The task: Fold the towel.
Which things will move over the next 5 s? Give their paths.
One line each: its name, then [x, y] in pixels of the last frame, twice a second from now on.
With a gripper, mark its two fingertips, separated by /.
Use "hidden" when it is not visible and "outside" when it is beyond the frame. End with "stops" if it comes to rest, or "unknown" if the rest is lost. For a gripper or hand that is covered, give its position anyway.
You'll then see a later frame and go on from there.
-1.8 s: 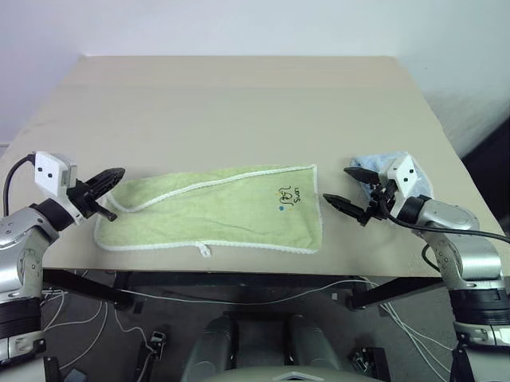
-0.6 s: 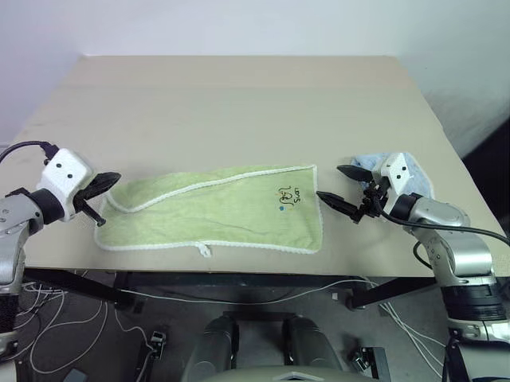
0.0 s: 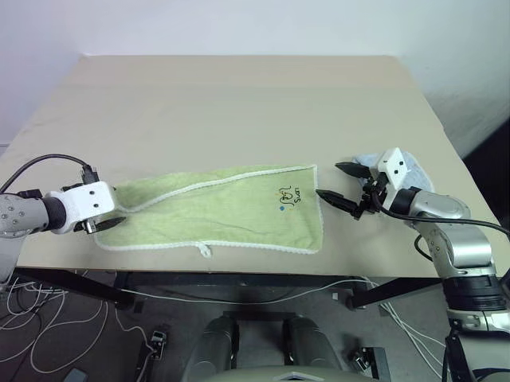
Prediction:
green towel with white trim: [217, 210] [217, 210] [217, 210] [216, 209] [216, 209] [215, 209] [214, 210] [211, 211] [210, 211] [219, 196] [227, 176]
left gripper: [116, 189]/[126, 218] [117, 180]/[125, 210] [122, 172]/[128, 203] [131, 161]/[137, 191] [138, 169]/[142, 188] [136, 181]/[138, 188] [132, 185]/[133, 190] [130, 189]/[131, 194] [129, 192]/[130, 197] [124, 171]/[125, 176] [114, 155]/[116, 160]
right gripper: [335, 164]/[316, 190] [337, 165]/[318, 190] [338, 164]/[318, 190] [337, 162]/[318, 188] [337, 161]/[317, 188] [335, 157]/[316, 186] [325, 148]/[310, 179] [311, 143]/[300, 175] [301, 155]/[298, 170] [316, 136]/[316, 141] [338, 129]/[338, 134]

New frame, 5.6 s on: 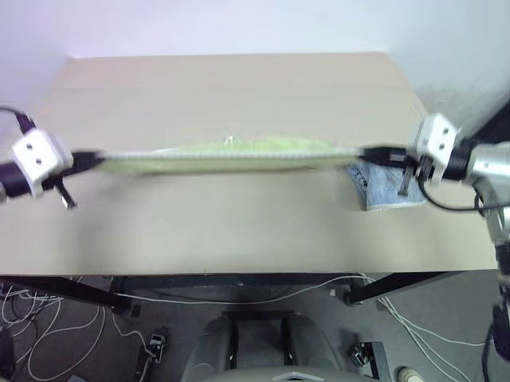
green towel with white trim: [231, 157] [222, 198] [223, 198] [222, 195] [222, 194] [222, 193] [222, 193] [222, 193] [222, 193] [223, 193] [250, 191]
left gripper: [103, 154]/[104, 159] [93, 206]/[95, 212] [109, 180]/[112, 185] [125, 171]/[129, 177] [122, 164]/[135, 181] [86, 135]/[117, 157] [157, 154]/[182, 181] [205, 180]/[221, 210] [213, 187]/[228, 217] stops
right gripper: [359, 150]/[358, 156] [354, 219]/[351, 226] [338, 191]/[335, 197] [325, 175]/[323, 183] [325, 169]/[321, 187] [354, 158]/[336, 183] [339, 202]/[332, 203] [328, 218]/[318, 203] [324, 216]/[313, 191] [326, 206]/[323, 201] [358, 178]/[355, 173]

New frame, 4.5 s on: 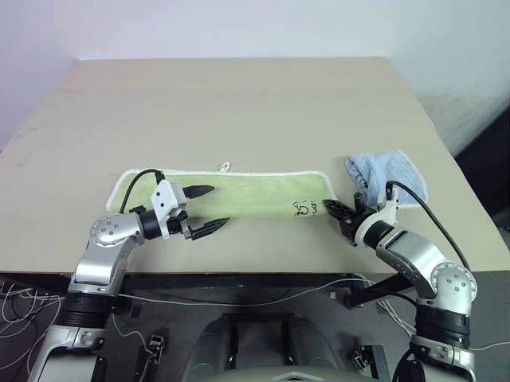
green towel with white trim: [223, 193] [250, 191] [222, 194] [214, 195] stops
left gripper: [215, 188]/[229, 218] [214, 188]/[228, 217] [214, 184]/[229, 213] [204, 186]/[222, 214] [202, 184]/[219, 212] [194, 179]/[213, 205] [166, 176]/[191, 194] [147, 185]/[170, 190] [142, 198]/[152, 193] [141, 206]/[143, 193] [146, 202]/[148, 197]
right gripper: [326, 206]/[323, 201] [358, 178]/[355, 173] [266, 187]/[264, 187] [237, 194]/[235, 196] [243, 177]/[227, 190] [245, 178]/[240, 184] [245, 189]/[243, 191] [247, 180]/[246, 183] [250, 170]/[248, 172] [252, 169]/[251, 171] [254, 178]/[253, 180]

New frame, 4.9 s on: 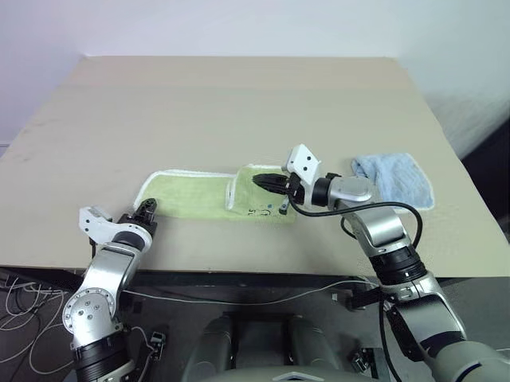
green towel with white trim: [215, 194] [202, 193] [222, 192] [234, 194] [232, 195] [232, 195] [232, 195] [232, 195] [232, 195] [235, 196] [237, 197]
left gripper: [151, 204]/[152, 199] [128, 194]/[130, 189] [209, 195]/[211, 191] [256, 199]/[260, 200] [242, 197]/[255, 213] [225, 178]/[233, 188] [220, 179]/[222, 181] [206, 182]/[207, 182] [191, 185]/[193, 182] [208, 199]/[213, 195] [219, 210]/[223, 207]
right gripper: [253, 177]/[253, 179] [258, 183]/[257, 185] [289, 177]/[286, 179] [309, 172]/[307, 174] [308, 170]/[306, 172] [277, 169]/[275, 171] [254, 182]/[253, 184] [261, 180]/[259, 183] [267, 179]/[265, 181] [268, 176]/[267, 178] [270, 174]/[268, 176]

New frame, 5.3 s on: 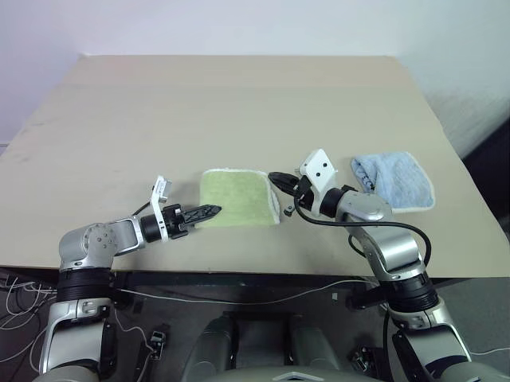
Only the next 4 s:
green towel with white trim: [237, 197] [204, 180] [134, 142] [57, 127] [69, 150] [79, 135] [82, 134] [86, 152] [90, 158]
left gripper: [219, 209]/[222, 208] [186, 188]/[187, 186] [119, 140]/[121, 136] [52, 121]/[52, 117] [62, 147]/[63, 142] [73, 132]/[74, 127] [82, 139]/[84, 134] [93, 174]/[95, 170] [132, 197]/[134, 193]

